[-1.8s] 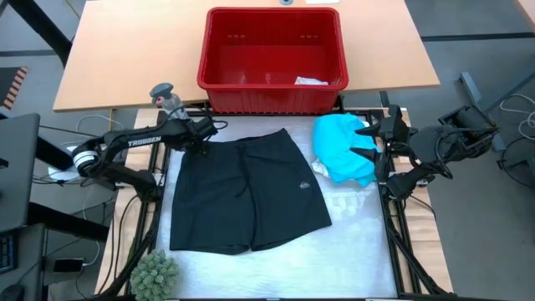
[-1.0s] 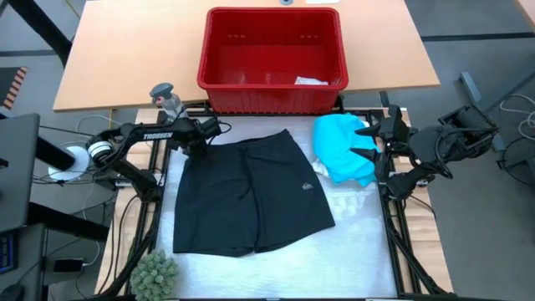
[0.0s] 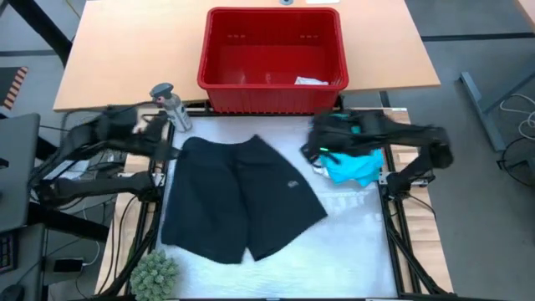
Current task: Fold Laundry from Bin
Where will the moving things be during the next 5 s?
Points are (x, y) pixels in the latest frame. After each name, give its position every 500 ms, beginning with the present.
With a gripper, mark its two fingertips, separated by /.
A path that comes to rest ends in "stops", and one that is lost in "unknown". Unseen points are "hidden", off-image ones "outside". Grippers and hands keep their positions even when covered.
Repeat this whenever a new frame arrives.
black shorts: (237, 201) (225, 205) (225, 205) (225, 205) (225, 206) (225, 209) (225, 208) (224, 207) (224, 192) (232, 171) (243, 167)
robot's left gripper: (189, 154)/(189, 154) (167, 168)/(167, 168) (163, 171)/(163, 171) (163, 171)/(163, 171) (164, 171)/(164, 171) (164, 171)/(164, 171) (164, 171)/(164, 171) (164, 171)/(164, 171) (167, 167)/(167, 167) (178, 145)/(178, 145) (209, 134)/(209, 134)
robot's right gripper: (310, 134)/(322, 124) (251, 143)/(254, 132) (227, 132)/(232, 123) (225, 139)/(231, 132) (220, 141)/(227, 135) (223, 150)/(231, 144) (223, 142)/(231, 139) (226, 146)/(228, 145) (224, 121)/(225, 121) (261, 102)/(262, 101) (275, 104)/(275, 103)

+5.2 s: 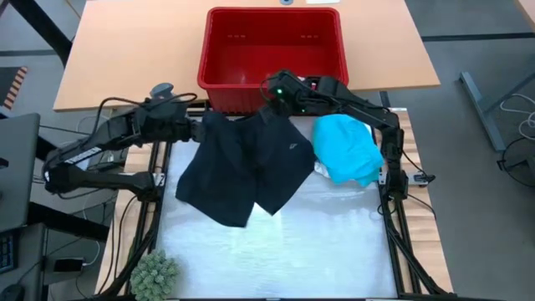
black shorts: (247, 166) (252, 165) (252, 167) (256, 193) (259, 219) (258, 247) (254, 260) (252, 240) (250, 221) (249, 208) (250, 207)
robot's left gripper: (211, 127)/(211, 127) (240, 131)/(240, 131) (240, 125)/(240, 125) (246, 141)/(246, 141) (227, 179)/(227, 179) (215, 244)/(215, 244) (202, 238)/(202, 238) (195, 184)/(195, 184) (196, 167)/(196, 167) (197, 161)/(200, 163) (215, 172)/(219, 182)
robot's right gripper: (271, 106)/(272, 106) (256, 106)/(256, 106) (250, 112)/(250, 112) (250, 122)/(251, 121) (296, 156)/(296, 155) (312, 232)/(312, 231) (311, 230)/(312, 230) (302, 186)/(303, 185) (294, 158)/(294, 157) (293, 144)/(302, 138) (297, 179)/(302, 163)

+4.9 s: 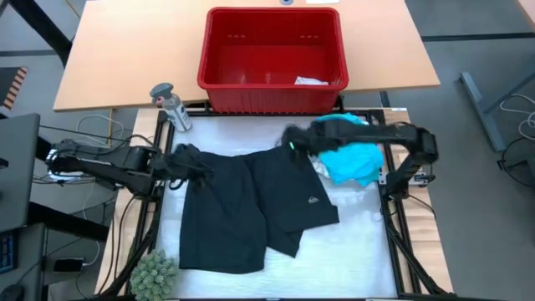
robot's left gripper: (208, 164)/(214, 173) (229, 178)/(232, 188) (232, 178)/(235, 189) (232, 179)/(235, 189) (232, 176)/(236, 186) (231, 175)/(236, 185) (228, 173)/(232, 184) stops
robot's right gripper: (292, 158)/(301, 144) (296, 244)/(299, 226) (290, 262)/(294, 246) (291, 256)/(295, 246) (284, 254)/(284, 253) (262, 236)/(263, 233) (270, 228)/(272, 217) (298, 270)/(297, 254) (293, 270)/(292, 255) (293, 265)/(292, 251) (290, 259)/(288, 247)

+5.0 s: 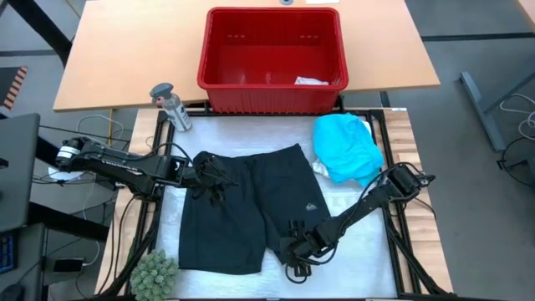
black shorts: (252, 212) (252, 214) (252, 216) (251, 219) (250, 221) stops
robot's left gripper: (226, 174)/(230, 184) (225, 173)/(229, 183) (225, 171)/(230, 182) (226, 171)/(230, 181) (225, 171)/(230, 181) (234, 187)/(237, 196) (232, 188)/(234, 197) (222, 177)/(221, 186) (228, 184)/(228, 192) (228, 183)/(228, 190) (221, 186)/(223, 194)
robot's right gripper: (290, 259)/(288, 247) (292, 258)/(292, 254) (290, 265)/(291, 265) (271, 247)/(271, 245) (286, 272)/(288, 260) (298, 222)/(308, 212) (303, 187)/(313, 178) (323, 182)/(333, 178) (309, 189)/(319, 184) (305, 184)/(316, 179) (308, 183)/(312, 181)

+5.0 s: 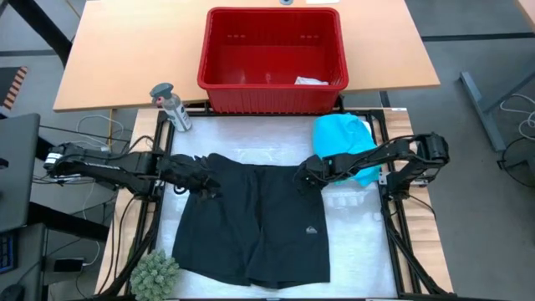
black shorts: (253, 223) (254, 227) (258, 227) (264, 227) (263, 227) (263, 227) (271, 229) (280, 218) (277, 217) (272, 219) (266, 222)
robot's left gripper: (221, 186)/(223, 194) (221, 191)/(225, 200) (236, 202)/(239, 211) (247, 201)/(250, 209) (213, 195)/(218, 202) (206, 207)/(206, 207) (227, 230)/(227, 230) (248, 217)/(248, 217) (236, 217)/(236, 217) (229, 210)/(229, 210) (235, 221)/(235, 221)
robot's right gripper: (308, 183)/(312, 181) (313, 188)/(314, 187) (313, 181)/(314, 180) (290, 180)/(290, 179) (287, 179)/(288, 179) (287, 179)/(287, 179) (286, 179)/(287, 179) (283, 170)/(284, 169) (277, 163)/(277, 163) (270, 168)/(270, 168) (248, 176)/(249, 176)

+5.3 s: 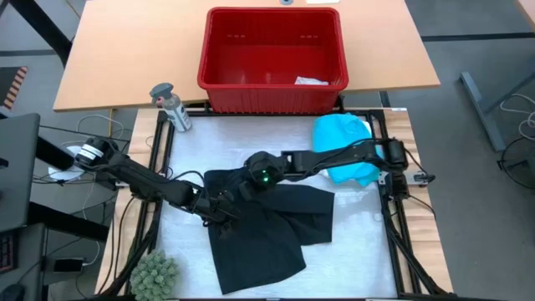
robot's left gripper: (235, 223)/(235, 223) (203, 224)/(203, 224) (213, 230)/(213, 230) (223, 242)/(223, 242) (231, 236)/(231, 236) (232, 236)/(232, 236) (233, 229)/(233, 229) (230, 222)/(230, 222) (228, 218)/(228, 218) stops
robot's right gripper: (239, 193)/(240, 192) (237, 194)/(237, 194) (236, 193)/(236, 193) (228, 187)/(229, 187) (215, 193)/(216, 192) (216, 193)/(220, 189) (261, 192)/(264, 183) (292, 219)/(294, 207) (301, 224)/(302, 213) (303, 221)/(305, 213) (305, 218)/(305, 215)

